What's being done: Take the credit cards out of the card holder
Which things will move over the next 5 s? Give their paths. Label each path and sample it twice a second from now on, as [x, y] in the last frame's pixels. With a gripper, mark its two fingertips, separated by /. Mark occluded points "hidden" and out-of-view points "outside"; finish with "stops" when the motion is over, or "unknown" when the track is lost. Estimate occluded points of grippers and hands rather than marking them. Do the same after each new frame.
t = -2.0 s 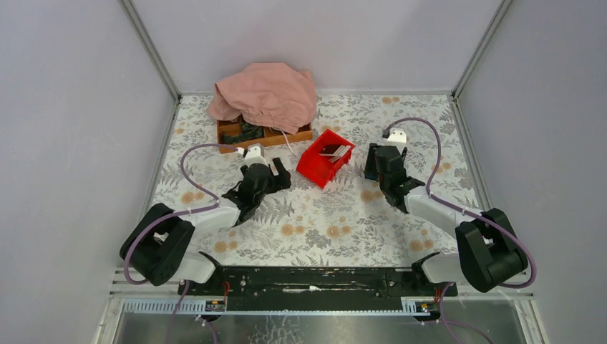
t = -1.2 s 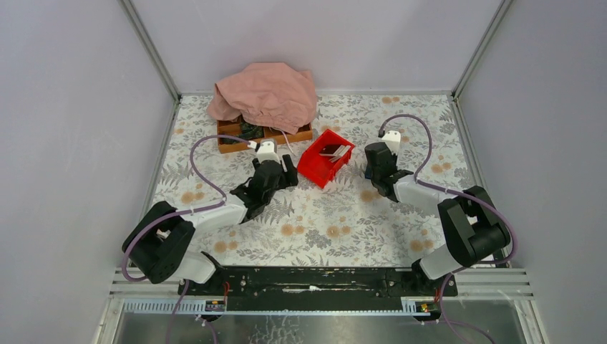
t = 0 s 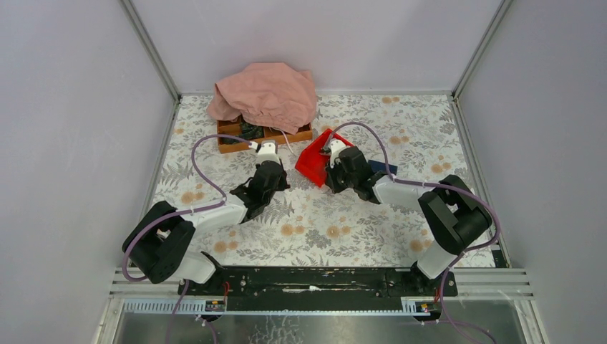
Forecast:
red plastic bin: [324, 157] [322, 156] [322, 146] [327, 140] stops
dark blue card holder: [381, 171] [381, 171] hidden hidden [381, 171] [374, 173] [348, 187] [339, 197] stops
robot's left gripper: [286, 174]/[286, 174] [286, 175]/[286, 175] [285, 173]/[285, 173] [278, 174]/[292, 173] [277, 174]/[297, 173] stops
robot's right gripper: [326, 182]/[326, 182] [327, 178]/[327, 178] [328, 158]/[328, 158] [347, 155]/[347, 155] [393, 155]/[394, 155] [381, 161]/[392, 163] [348, 171]/[360, 170] [340, 182]/[347, 179] [354, 203]/[354, 203] [353, 198]/[353, 198] [350, 173]/[350, 173]

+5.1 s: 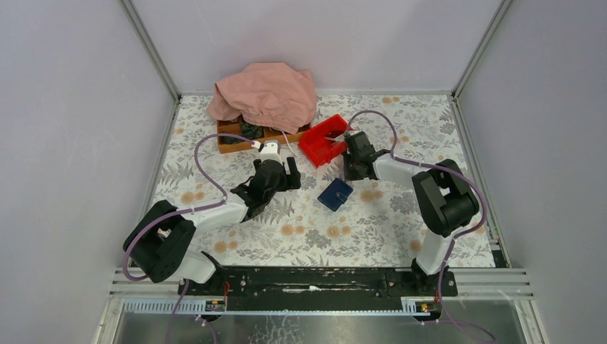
robot's left gripper: [280, 176]/[300, 175] [280, 176]/[300, 175] [294, 179]/[294, 179] [317, 190]/[317, 190] [321, 194]/[321, 194] [320, 192]/[320, 192] [317, 192]/[317, 192] [316, 193]/[316, 193] [316, 192]/[316, 192] [316, 189]/[316, 189] [306, 182]/[324, 182]
robot's right gripper: [348, 177]/[348, 177] [333, 181]/[333, 181] [332, 176]/[336, 175] [349, 182]/[366, 177] [337, 186]/[354, 180] [324, 198]/[340, 190] [327, 205]/[341, 198] [331, 201]/[339, 197] [334, 197]/[334, 197] [342, 193]/[342, 193] [339, 189]/[339, 189]

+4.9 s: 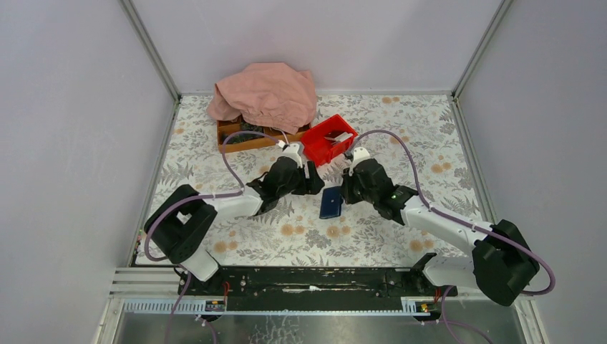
robot's left gripper: [307, 182]/[324, 183] [302, 178]/[321, 179] [304, 179]/[316, 179] [306, 183]/[315, 183] [308, 185]/[319, 185] [324, 194]/[324, 194] [333, 198]/[333, 198] [341, 200]/[341, 200] [341, 201]/[341, 201] [339, 199]/[339, 199] [318, 190]/[336, 197]
robot's right gripper: [340, 190]/[340, 190] [332, 184]/[332, 184] [337, 185]/[337, 185] [359, 188]/[359, 188] [361, 194]/[361, 194] [360, 194]/[360, 194] [359, 195]/[359, 195] [357, 193]/[357, 193] [356, 187]/[356, 187] [348, 201]/[348, 201] [348, 198]/[348, 198]

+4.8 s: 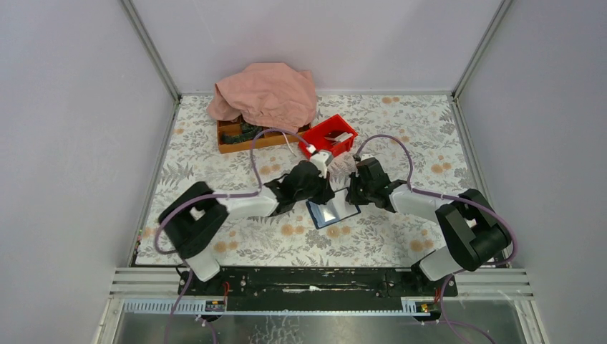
robot's left gripper: [335, 195]/[335, 195] [315, 199]/[317, 199] [320, 205]/[320, 205] [321, 212]/[321, 212] [324, 204]/[324, 204] [326, 199]/[326, 199] [326, 200]/[326, 200] [317, 205]/[328, 204] [322, 205]/[330, 204] [322, 207]/[330, 206] [326, 203]/[334, 203]
robot's right gripper: [348, 199]/[348, 199] [348, 198]/[348, 198] [348, 198]/[348, 198] [349, 198]/[349, 198] [350, 197]/[350, 197] [353, 198]/[353, 198] [360, 200]/[360, 200] [363, 200]/[363, 200] stops

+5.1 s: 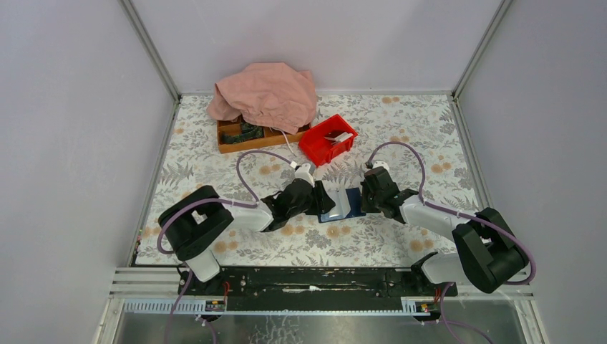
robot's left gripper: [326, 204]/[334, 204] [325, 204]/[333, 204] [324, 205]/[332, 205] [324, 205]/[332, 205] [325, 205]/[333, 205] [329, 205]/[337, 205] [333, 203]/[341, 203] [338, 201]/[346, 200] [347, 195]/[355, 195] [349, 199]/[357, 199] [350, 199]/[358, 199]

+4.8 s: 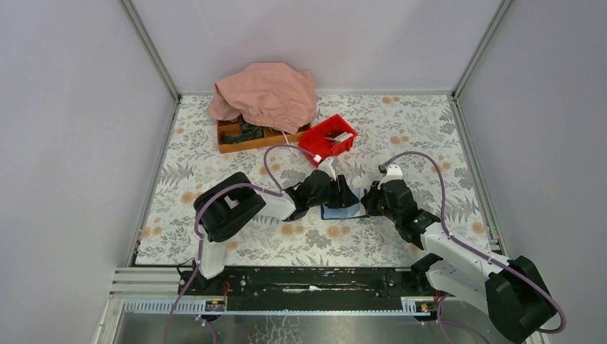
robot's left gripper: [350, 200]/[358, 200] [350, 192]/[359, 192] [328, 198]/[338, 198] [323, 203]/[333, 204] [325, 204]/[335, 204] [328, 202]/[338, 203] [329, 202]/[339, 203] [335, 203]/[344, 203] [341, 200]/[350, 200] stops

